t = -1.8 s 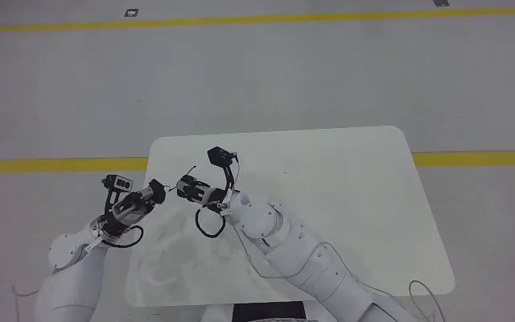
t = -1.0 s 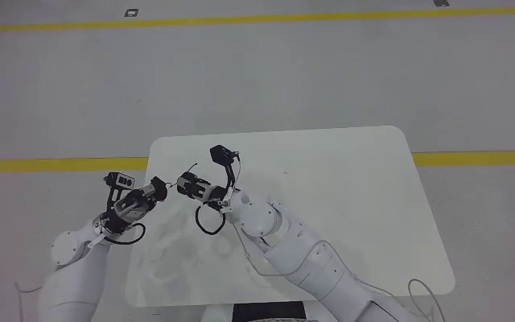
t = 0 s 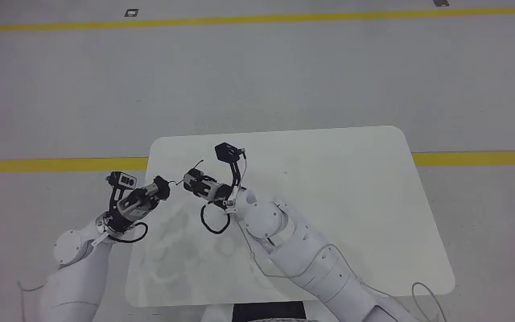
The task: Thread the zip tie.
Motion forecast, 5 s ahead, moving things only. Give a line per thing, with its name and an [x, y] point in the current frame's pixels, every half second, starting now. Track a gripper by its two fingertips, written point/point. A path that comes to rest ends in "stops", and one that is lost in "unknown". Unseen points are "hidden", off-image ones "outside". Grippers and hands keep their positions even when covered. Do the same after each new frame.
robot's right gripper: [184, 177]/[184, 177] [179, 180]/[180, 180] [175, 183]/[175, 183] [175, 182]/[176, 182] [182, 175]/[183, 176] [186, 174]/[186, 174] [183, 175]/[184, 175] [179, 182]/[180, 182] [173, 184]/[174, 184] [177, 179]/[177, 179] [180, 176]/[181, 177]

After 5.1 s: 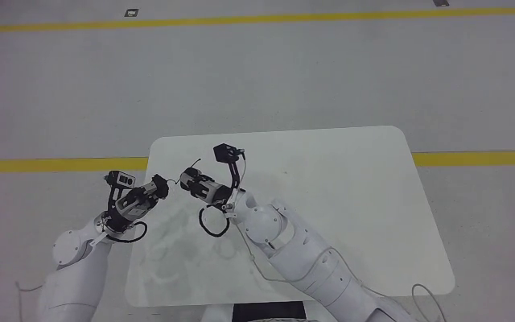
black zip tie: [187, 171] [188, 170] [192, 166] [196, 163] [197, 164] [197, 166] [197, 168] [195, 169] [192, 170] stops
black zip tie: [161, 184] [160, 185] [164, 183] [169, 181] [171, 181] [172, 182] [174, 183] [171, 184] [169, 186] stops
robot's left gripper: [166, 179]/[166, 179] [169, 181]/[162, 177] [175, 186]/[151, 175] [176, 190]/[142, 176] [177, 188]/[148, 174] [179, 188]/[150, 174] [182, 187]/[160, 174] [180, 182]/[170, 176] [179, 181]/[175, 178] stops
robot's right gripper: [181, 176]/[181, 176] [182, 175]/[183, 175] [188, 170]/[188, 170] [190, 168]/[190, 168] [194, 165]/[195, 165] [194, 166]/[194, 166] [191, 169]/[192, 169] [187, 171]/[188, 171] [186, 172]/[187, 172] [184, 174]/[185, 173] [182, 175]/[183, 174]

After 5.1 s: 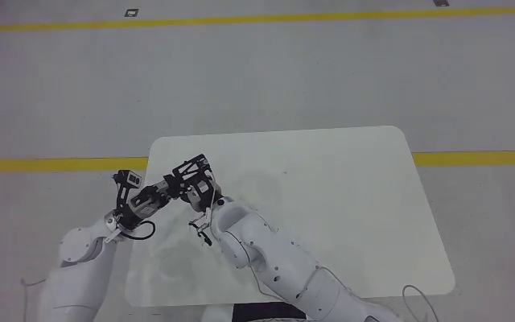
black zip tie: [188, 171] [188, 171] [188, 171] [189, 171] [188, 171] [186, 170] [176, 166] [156, 164] [148, 161] [143, 156] [143, 152]
black zip tie: [166, 187] [166, 187] [166, 187] [167, 187] [168, 186] [168, 186] [161, 183] [146, 183] [141, 180] [137, 178] [138, 173]
robot's left gripper: [180, 181]/[176, 177] [178, 179]/[178, 179] [179, 179]/[179, 179] [180, 180]/[180, 180] [181, 180]/[181, 180] [181, 179]/[181, 179] [177, 176]/[176, 176] [155, 173]/[155, 173] [153, 177]/[153, 177] [147, 169]/[146, 169] [147, 164]/[147, 164]
robot's right gripper: [182, 175]/[183, 174] [182, 174]/[183, 174] [183, 174]/[183, 174] [182, 178]/[182, 177] [182, 179]/[183, 178] [183, 178]/[184, 178] [168, 189]/[208, 166] [181, 188]/[227, 164] [181, 188]/[227, 164] [162, 199]/[206, 162] [158, 198]/[202, 159]

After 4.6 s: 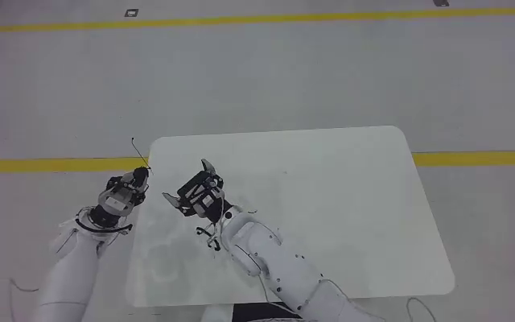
black zip tie: [142, 155] [143, 151] [143, 151] [143, 151] [143, 151] [143, 151] [146, 152] [150, 152] [153, 153] [154, 154] [160, 157]
black zip tie: [137, 177] [138, 172] [138, 172] [138, 172] [138, 172] [138, 172] [140, 172] [144, 173] [146, 174] stops
robot's left gripper: [147, 169]/[146, 169] [148, 164]/[147, 164] [148, 165]/[148, 164] [148, 165]/[148, 164] [148, 165]/[148, 164] [148, 165]/[148, 164] [153, 164]/[152, 164] [155, 164]/[154, 164] [157, 165]/[156, 165] stops
robot's right gripper: [162, 199]/[206, 162] [155, 195]/[198, 156] [156, 192]/[195, 151] [158, 178]/[176, 159] [152, 182]/[167, 165] [151, 178]/[161, 167] [155, 175]/[162, 166] [161, 171]/[168, 164] [160, 173]/[168, 165] [164, 170]/[165, 169] [167, 170]/[168, 170]

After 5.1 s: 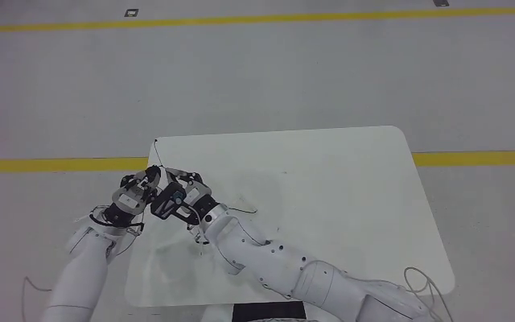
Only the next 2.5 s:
black zip tie: [161, 158] [166, 165] [176, 170] stops
robot's right gripper: [169, 170]/[169, 170] [180, 173]/[180, 173] [189, 175]/[189, 175] [194, 177]/[194, 177] [204, 191]/[238, 166] [236, 181]/[281, 160]

